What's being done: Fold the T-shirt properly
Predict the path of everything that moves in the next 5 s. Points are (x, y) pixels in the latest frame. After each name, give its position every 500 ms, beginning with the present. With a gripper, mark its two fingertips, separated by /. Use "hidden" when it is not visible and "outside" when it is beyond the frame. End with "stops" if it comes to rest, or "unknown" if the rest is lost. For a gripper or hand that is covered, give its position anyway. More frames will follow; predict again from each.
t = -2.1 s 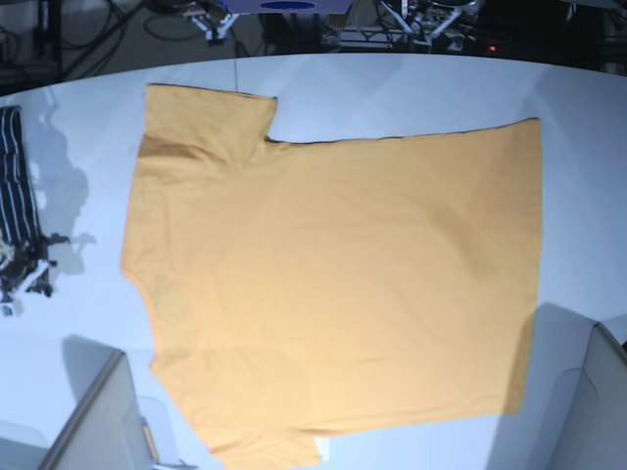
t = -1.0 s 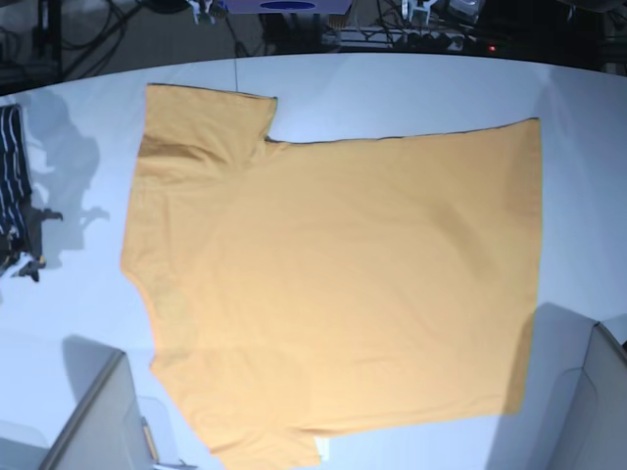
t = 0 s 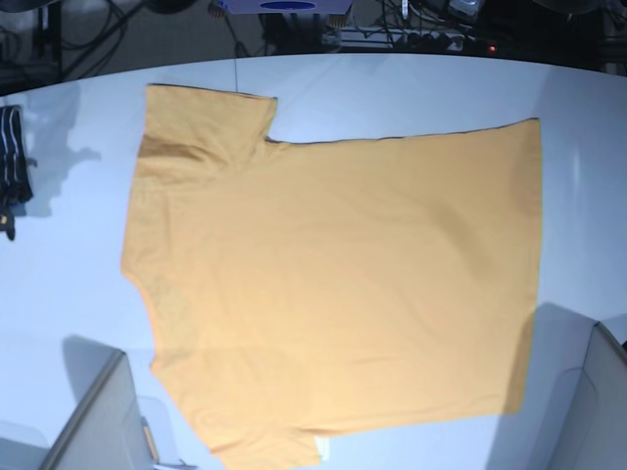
orange T-shirt: (327, 274) (327, 274) (327, 274) (327, 274) (327, 274) (327, 274) (327, 274) (327, 274) (328, 273) (333, 263) (340, 254)
navy striped garment: (12, 159) (11, 159) (12, 158) (11, 150) (11, 146) (10, 145) (10, 145) (10, 145) (10, 145) (18, 186) (21, 220)
robot's left gripper: outside (486, 26)/(486, 26) (497, 61)/(497, 61) (534, 90)/(493, 92) (557, 89)/(516, 93) (572, 87)/(542, 100) (564, 97)/(540, 115) (528, 126)/(506, 142) (519, 136)/(505, 148) (522, 123)/(521, 123) (539, 136)/(539, 136)
robot's right gripper: outside (167, 31)/(166, 31) (165, 128)/(165, 128) (131, 172)/(120, 153) (146, 176)/(136, 156) (161, 153)/(161, 153) (163, 153)/(163, 152) (163, 150)/(163, 149) (163, 148)/(163, 147) (163, 136)/(162, 136) (175, 149)/(174, 148)

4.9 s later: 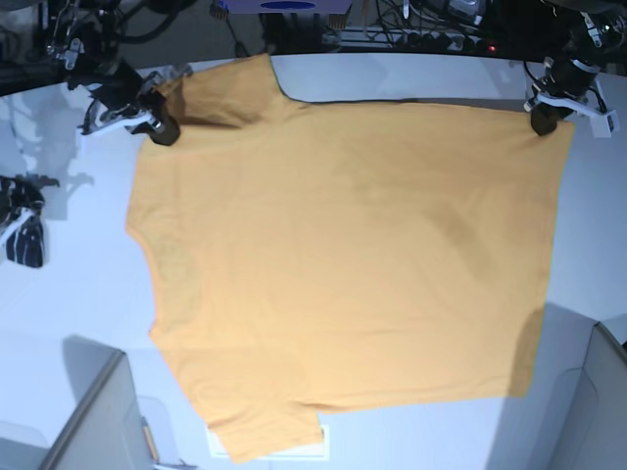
orange T-shirt: (339, 251) (343, 265) (348, 287) (349, 296) (349, 300) (349, 303) stops
navy striped garment: (20, 223) (27, 208) (21, 181) (10, 170) hidden hidden hidden hidden hidden hidden hidden
robot's left gripper: (538, 130)/(537, 130) (545, 165)/(544, 165) (562, 195)/(561, 195) (542, 213)/(542, 214) (539, 234)/(539, 234) (530, 241)/(529, 241) (534, 253)/(534, 254) (538, 256)/(538, 256) (540, 253)/(540, 254) (541, 259)/(540, 259) (560, 260)/(532, 284)
robot's right gripper: (166, 144)/(166, 144) (176, 189)/(175, 188) (175, 216)/(175, 215) (181, 256)/(180, 256) (181, 270)/(181, 269) (182, 270)/(181, 269) (184, 287)/(184, 286) (183, 286)/(183, 286) (200, 294)/(200, 293) (199, 295)/(199, 293) (171, 294)/(164, 277)

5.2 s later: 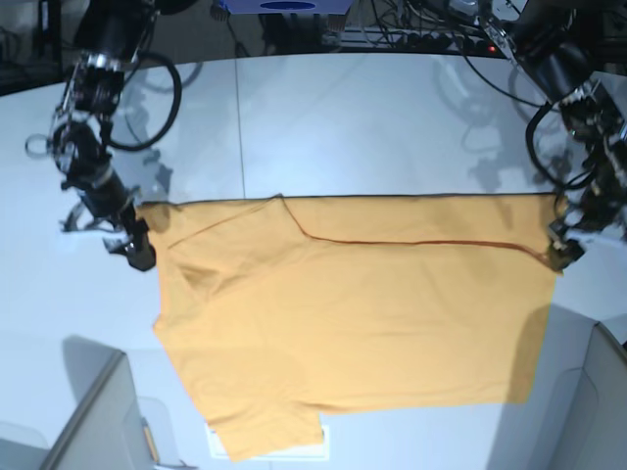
orange T-shirt: (349, 306) (349, 306) (349, 306) (349, 306) (349, 306) (352, 310) (362, 312) (363, 269) (359, 225) (362, 201) (367, 176)
navy striped garment: hidden hidden hidden (7, 236) (7, 236) (7, 236) (7, 236) (7, 236) (7, 226) (5, 209) (1, 223)
robot's left gripper: (582, 241)/(553, 264) (596, 177)/(583, 186) (585, 162)/(556, 185) (574, 190)/(551, 217) (554, 214)/(534, 242) (546, 215)/(546, 216) (586, 248)/(585, 249) (569, 157)/(568, 158) (581, 131)/(580, 131) (574, 96)/(573, 97) (577, 69)/(576, 70)
robot's right gripper: (142, 273)/(136, 257) (150, 199)/(147, 180) (156, 218)/(156, 199) (153, 219)/(153, 200) (151, 228)/(148, 209) (151, 221)/(151, 220) (146, 264)/(146, 263) (143, 173)/(143, 172) (148, 131)/(148, 130) (148, 101)/(148, 100) (151, 76)/(151, 75)

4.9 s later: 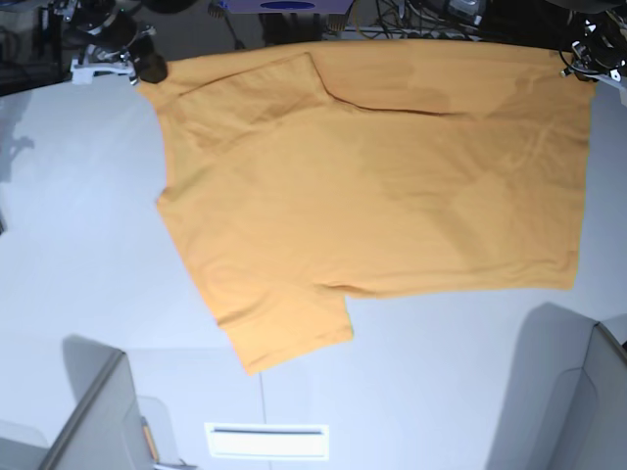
orange T-shirt: (366, 180) (370, 165) (368, 162) (370, 160) (370, 163) (370, 170) stops
navy striped garment: (1, 223) hidden hidden hidden hidden hidden hidden hidden hidden (2, 242) (2, 242)
robot's left gripper: (579, 73)/(578, 74) (586, 60)/(585, 61) (585, 54)/(584, 55) (585, 54)/(585, 55) (598, 47)/(577, 61) outside/(615, 70) outside/(593, 163) outside/(594, 203) outside/(600, 192) outside/(602, 198) outside/(594, 211)
robot's right gripper: (151, 79)/(151, 78) (155, 57)/(154, 56) (149, 75)/(149, 75) (151, 69)/(151, 68) (149, 73)/(145, 60) (119, 99)/(115, 86) (158, 241)/(149, 230) (188, 314)/(175, 294) (227, 320)/(205, 306) (243, 317)/(221, 307) (234, 307)/(231, 305)

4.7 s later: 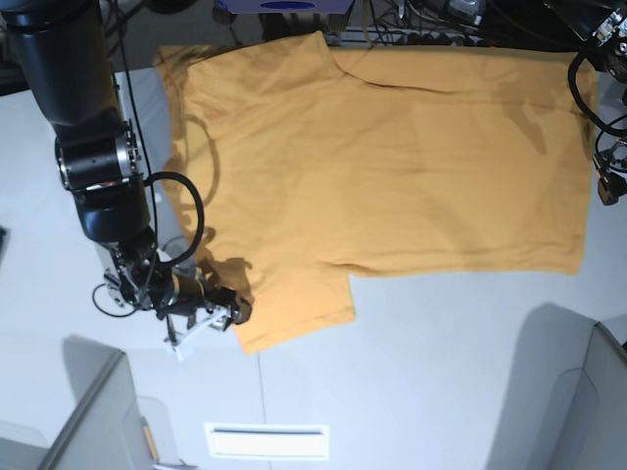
orange T-shirt: (370, 170) (370, 170) (370, 170) (370, 170) (370, 170) (370, 171) (371, 177) (375, 196) (372, 191) (373, 183) (375, 174)
navy striped garment: (2, 242) (2, 242) (6, 251) (16, 268) (30, 238) stops
robot's left gripper: outside/(602, 198) outside/(592, 243) (601, 260)/(569, 274) (589, 258)/(559, 273) (590, 261)/(559, 277) (568, 264)/(566, 264) (569, 284)/(568, 284) (577, 312)/(575, 312) (571, 282)/(570, 283) (591, 266)/(590, 266) (593, 250)/(592, 250)
robot's right gripper: (242, 316)/(221, 306) (233, 306)/(232, 306) (232, 306)/(232, 306) (231, 306)/(231, 306) (231, 309)/(230, 308) (231, 311)/(230, 311) (230, 331)/(229, 331) (225, 356)/(224, 355) (220, 331)/(220, 331) (225, 315)/(225, 314) (216, 319)/(215, 319)

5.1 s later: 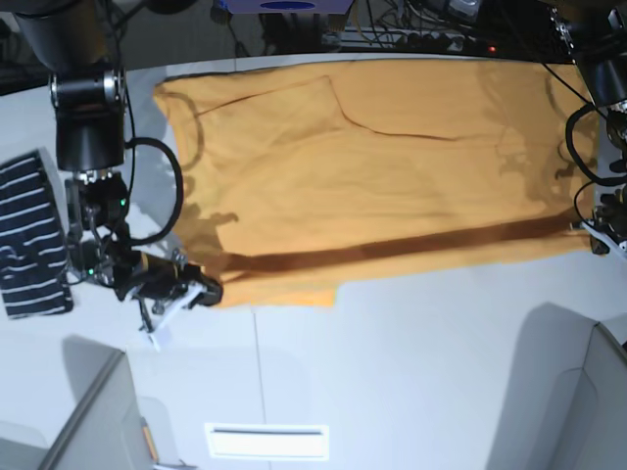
orange T-shirt: (375, 172) (377, 162) (376, 159) (376, 155) (376, 149) (378, 146) (378, 143) stops
robot's left gripper: (594, 248)/(593, 248) (598, 216)/(597, 216) (596, 216)/(595, 216) (598, 214)/(597, 214) (610, 194)/(609, 194) (602, 173)/(601, 173) (596, 147)/(595, 146) (593, 138)/(591, 138) (588, 132)/(586, 131) (589, 132)/(588, 132) (607, 136)/(576, 131)
robot's right gripper: (215, 306)/(215, 306) (222, 273)/(221, 273) (203, 286)/(203, 286) (208, 265)/(207, 265) (214, 230)/(213, 230) (202, 216)/(201, 216) (206, 191)/(206, 191) (189, 187)/(189, 187) (192, 168)/(191, 168) (191, 157)/(191, 157) (196, 149)/(179, 147)

